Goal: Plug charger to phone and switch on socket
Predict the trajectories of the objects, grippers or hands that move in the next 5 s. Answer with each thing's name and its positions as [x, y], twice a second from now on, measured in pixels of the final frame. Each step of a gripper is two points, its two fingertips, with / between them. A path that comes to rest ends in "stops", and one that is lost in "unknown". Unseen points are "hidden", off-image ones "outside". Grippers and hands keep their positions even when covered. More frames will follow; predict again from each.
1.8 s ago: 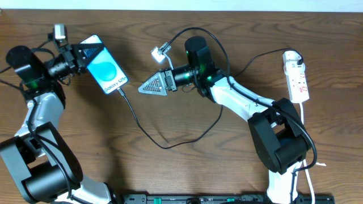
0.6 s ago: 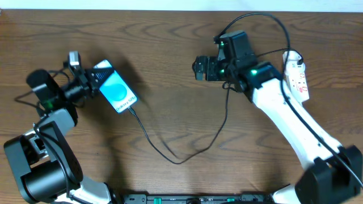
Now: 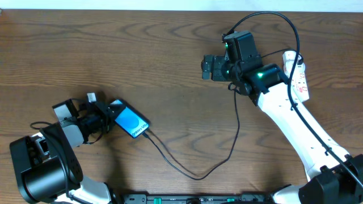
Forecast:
blue-screen smartphone: [129, 118] [128, 123] [128, 123] [125, 121] [126, 121] [125, 121] [124, 121] stops
robot's left gripper: [123, 106]/[123, 106] [122, 112]/[122, 112] [121, 112]/[122, 111] [119, 111]/[119, 110] [118, 111]/[119, 108] [118, 112]/[120, 106] [116, 113]/[121, 98] [116, 115]/[121, 98] [114, 116]/[119, 97] [113, 118]/[118, 98] [112, 119]/[118, 99]

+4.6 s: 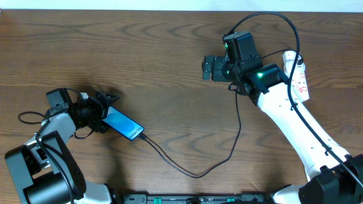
robot's left gripper: [113, 118]/[118, 98] [112, 119]/[118, 99] [111, 122]/[117, 101] [110, 124]/[116, 103] [109, 126]/[115, 105] [108, 128]/[115, 107] [108, 128]/[115, 107] [99, 136]/[111, 115] [93, 111]/[111, 94] [108, 103]/[133, 96] [93, 92]/[123, 87]

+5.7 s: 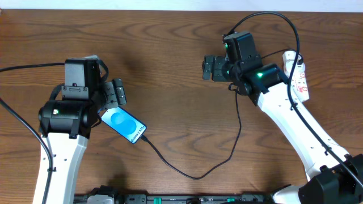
robot's right gripper: [203, 64]/[232, 65] [201, 68]/[230, 67] [239, 71]/[261, 77] [269, 84]/[294, 92] [296, 65]/[323, 76] [293, 70]/[316, 79] [292, 64]/[314, 72] [287, 61]/[308, 66] [284, 64]/[305, 70] stops

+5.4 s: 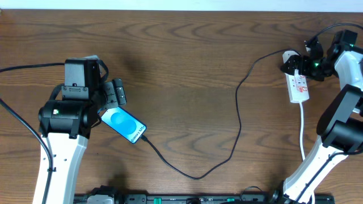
robot's right gripper: [285, 64]/[305, 69] [284, 66]/[304, 71] [284, 65]/[304, 71] [284, 65]/[304, 70] [285, 64]/[304, 71] [294, 70]/[315, 81] [308, 57]/[333, 68] [313, 54]/[340, 66] [308, 53]/[338, 62] [305, 59]/[334, 68] [302, 71]/[332, 80]

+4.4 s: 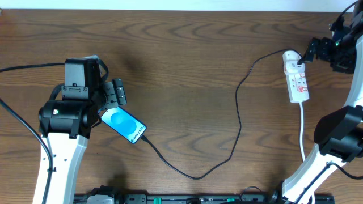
robot's left gripper: [88, 92]/[119, 87] [88, 92]/[119, 87] [88, 92]/[119, 87] [88, 92]/[119, 87] [88, 92]/[119, 87] [88, 92]/[119, 87] [88, 92]/[119, 87] [88, 92]/[119, 87] [88, 95]/[119, 90] [88, 94]/[118, 88] [86, 102]/[116, 96]
robot's right gripper: [306, 57]/[336, 66] [302, 68]/[332, 77] [290, 82]/[318, 90] [280, 86]/[308, 93] stops

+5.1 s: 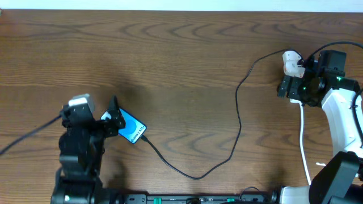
robot's left gripper: [85, 102]/[115, 97] [85, 107]/[114, 102] [78, 110]/[107, 104] [81, 113]/[109, 108] [87, 117]/[113, 112] [89, 117]/[116, 114] [96, 114]/[124, 116] stops

